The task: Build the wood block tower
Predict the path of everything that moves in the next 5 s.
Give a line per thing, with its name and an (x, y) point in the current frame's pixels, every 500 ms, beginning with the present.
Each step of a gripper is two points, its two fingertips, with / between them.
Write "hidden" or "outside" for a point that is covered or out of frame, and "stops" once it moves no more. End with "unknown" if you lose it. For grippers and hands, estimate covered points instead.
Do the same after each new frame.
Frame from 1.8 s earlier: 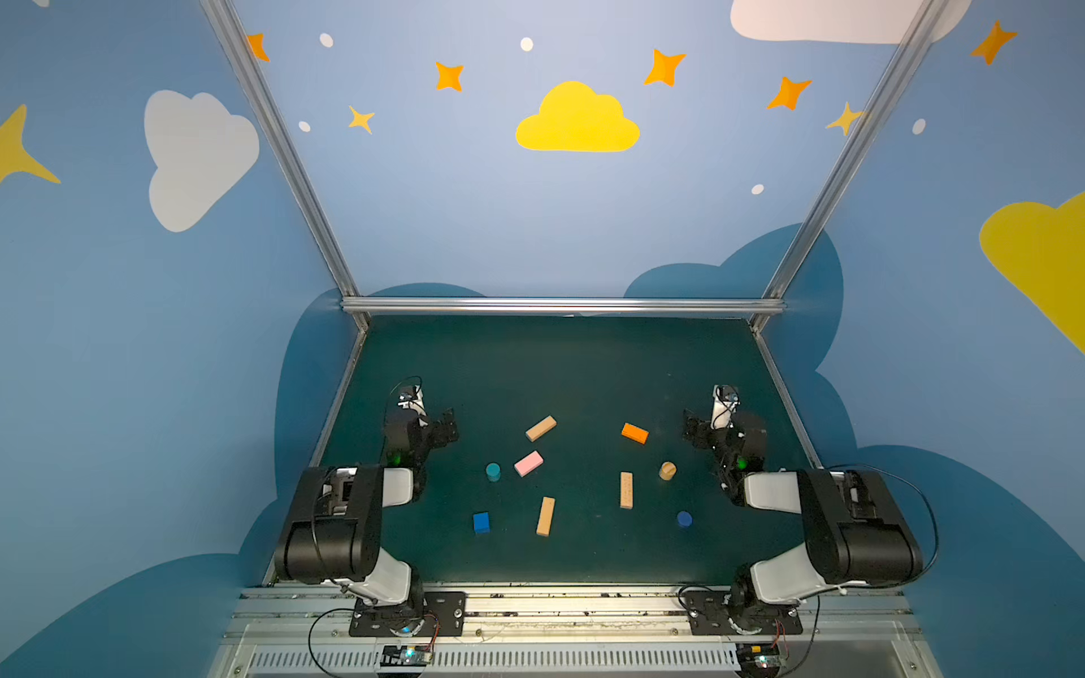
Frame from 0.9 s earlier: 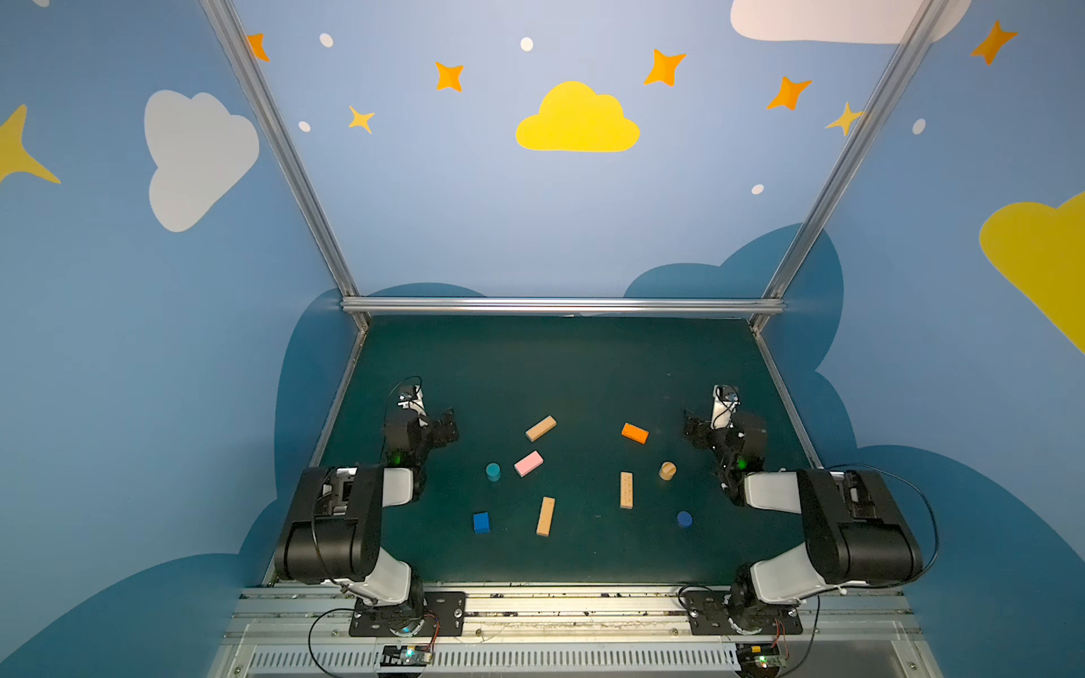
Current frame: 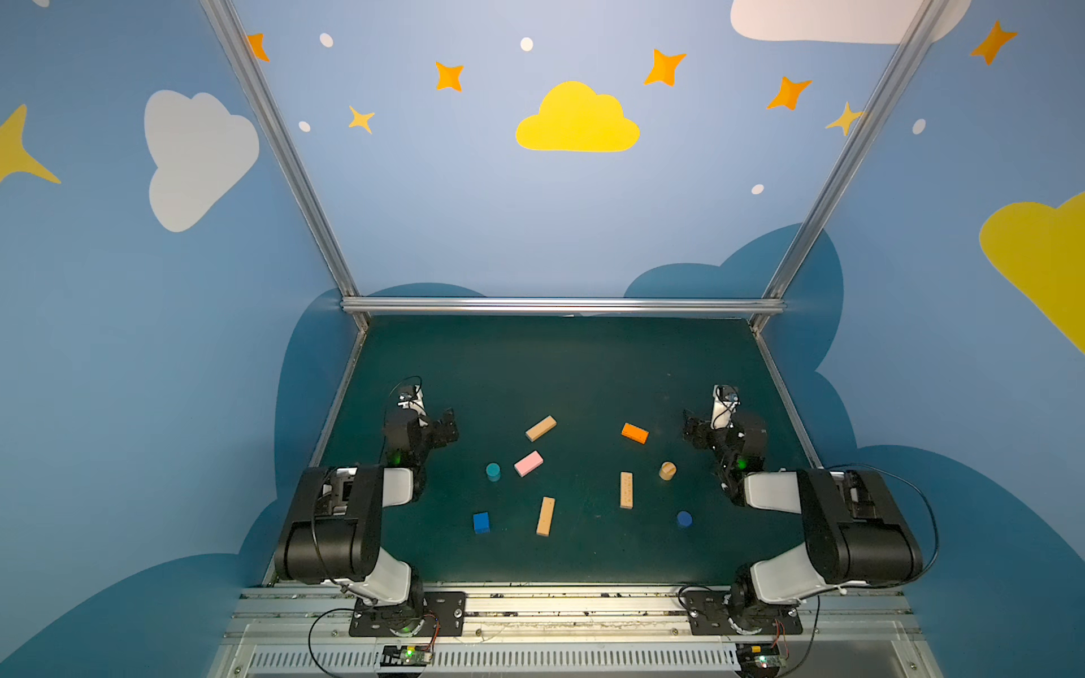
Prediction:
left gripper: (453, 412)/(456, 436) (446, 380)/(451, 403) (490, 386)/(490, 412) (477, 406)/(479, 434) (462, 418)/(469, 446) (452, 423)/(461, 451) (447, 425)/(458, 454) stops
right gripper: (685, 412)/(685, 436) (692, 390)/(692, 414) (646, 403)/(651, 427) (583, 405)/(593, 428) (540, 408)/(553, 430) (524, 414)/(538, 435) (521, 418)/(537, 438) (522, 418)/(539, 440) (525, 419)/(540, 439) (534, 421)/(545, 436) (544, 421)/(553, 435)

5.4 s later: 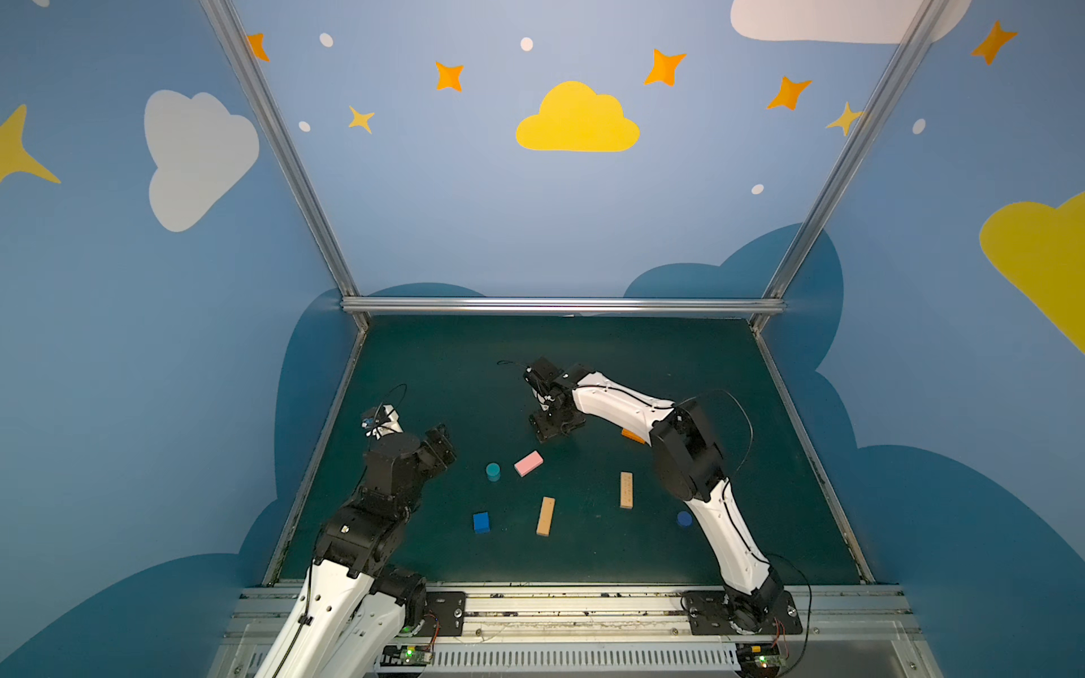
long plain wood block: (556, 427) (565, 426) (574, 424) stops
left gripper: (442, 425)/(454, 456) (446, 426)/(456, 456) (450, 427)/(457, 456) (451, 427)/(458, 456) (451, 428)/(459, 456) (460, 430)/(465, 459) (505, 447)/(504, 479) (548, 478)/(540, 507) (559, 500)/(544, 516) (563, 515)/(531, 512) (561, 519)/(529, 514)
right gripper: (553, 420)/(559, 434) (563, 419)/(567, 433) (574, 418)/(575, 431) (577, 415)/(578, 432) (576, 411)/(579, 432) (573, 402)/(578, 425) (582, 392)/(582, 418) (611, 396)/(607, 420) (628, 400)/(623, 422) stops

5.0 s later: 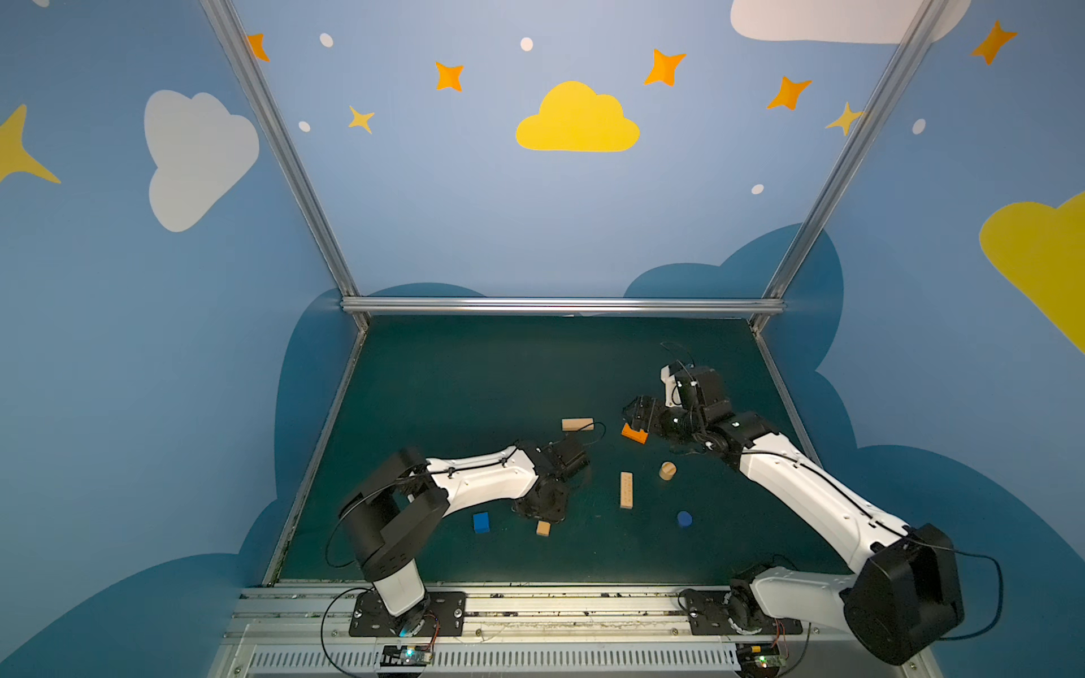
long plain wood block: (546, 517) (553, 502) (567, 472) (574, 458) (575, 453) stops
left gripper: (561, 519)/(529, 514) (562, 505)/(545, 500) (575, 476)/(560, 467) (580, 464)/(569, 452) (579, 459)/(571, 446) (581, 455)/(574, 441) (585, 456)/(577, 439) (586, 447)/(577, 427) (571, 437)/(564, 418) (559, 438)/(555, 423) (556, 445)/(553, 434)
right gripper: (629, 400)/(624, 422) (632, 399)/(627, 421) (653, 397)/(651, 419) (678, 399)/(680, 423) (689, 399)/(691, 424) (690, 398)/(692, 424) (690, 398)/(692, 424) (686, 399)/(688, 425) (665, 408)/(666, 425) (638, 422)/(638, 433) (613, 437)/(614, 447)

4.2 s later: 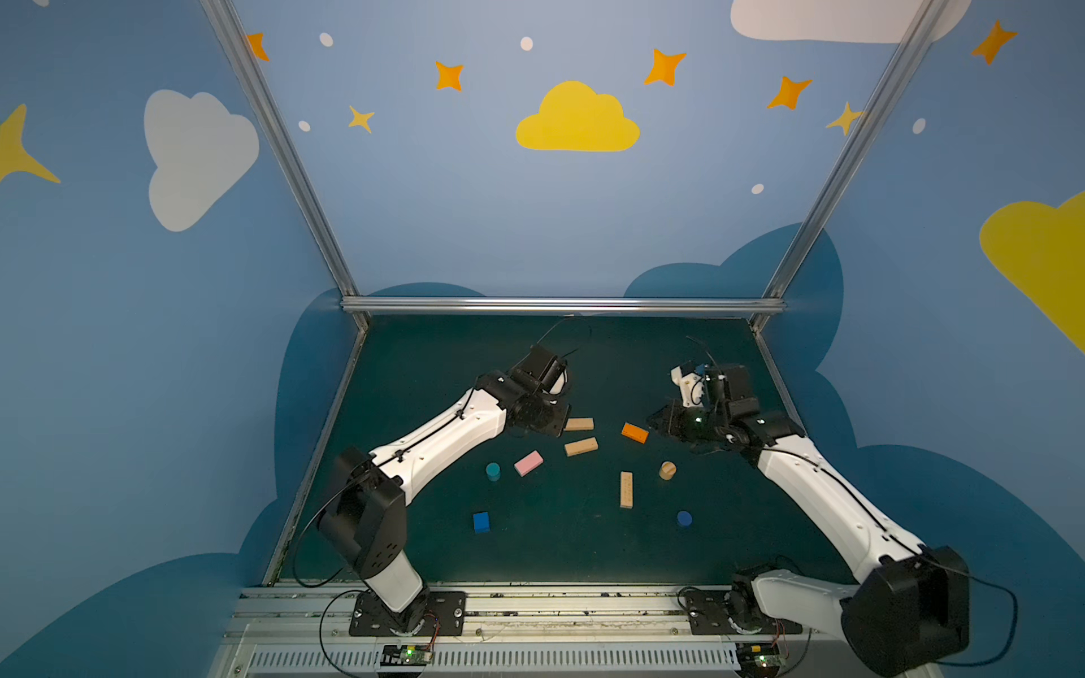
left gripper: (561, 434)/(556, 417) (558, 441)/(554, 428) (554, 448)/(552, 438) (553, 451)/(551, 442) (553, 451)/(551, 442) (553, 451)/(551, 442) (560, 449)/(558, 441) stops
right gripper: (653, 414)/(653, 425) (628, 428)/(629, 439) (603, 443)/(605, 452) (592, 449)/(593, 458) (585, 447)/(587, 456) (581, 447)/(583, 454) (594, 440)/(596, 447) stops

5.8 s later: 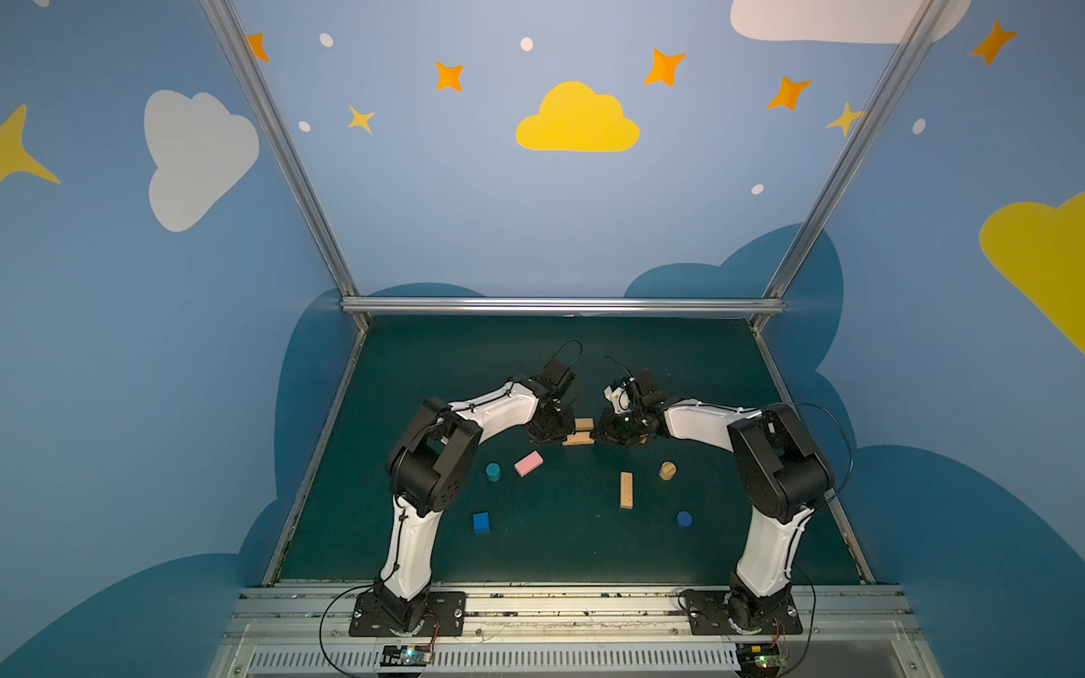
left gripper: (565, 441)/(565, 434) (564, 440)/(565, 433) (563, 439)/(565, 432) (564, 437)/(565, 430) (566, 434)/(566, 427) (559, 427)/(559, 420) (552, 422)/(552, 414) stops
right gripper: (593, 432)/(595, 439) (594, 432)/(596, 439) (595, 432)/(597, 439) (593, 430)/(594, 437) (583, 431)/(585, 437) (582, 447)/(584, 454) (580, 459)/(582, 466) (577, 451)/(578, 458) (585, 445)/(587, 453) stops

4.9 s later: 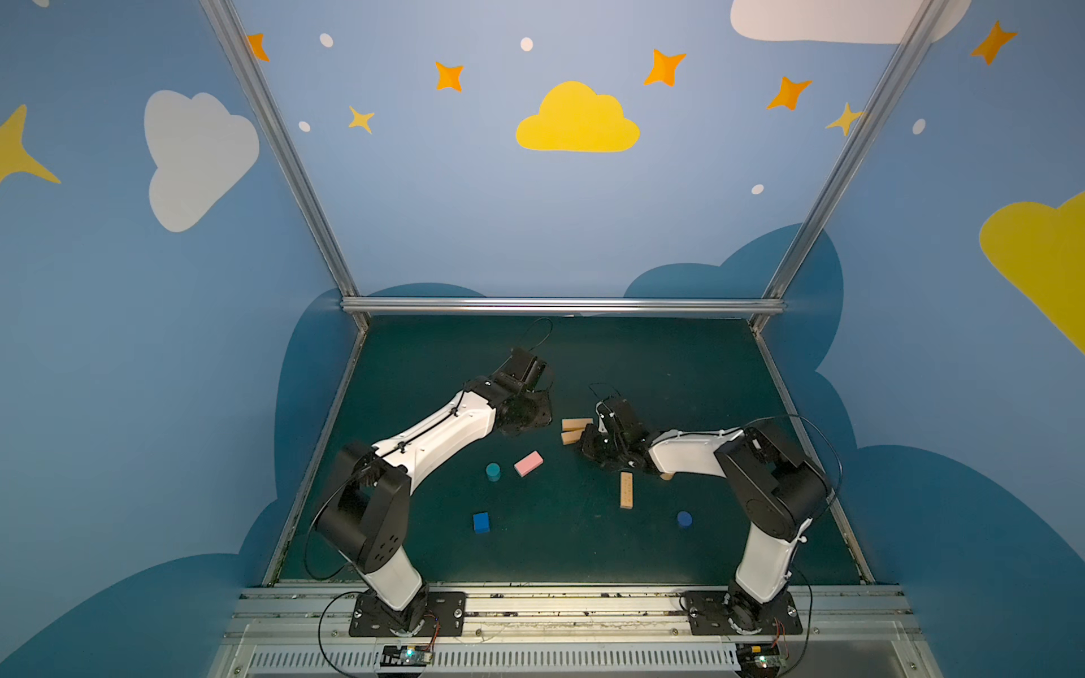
right gripper: (581, 441)/(583, 449) (576, 439)/(578, 447) (575, 439)/(576, 447) (575, 439)/(576, 447) (578, 439)/(580, 447) (587, 443)/(588, 452) (606, 431)/(607, 439) (603, 420)/(605, 426) (593, 416)/(595, 423) stops

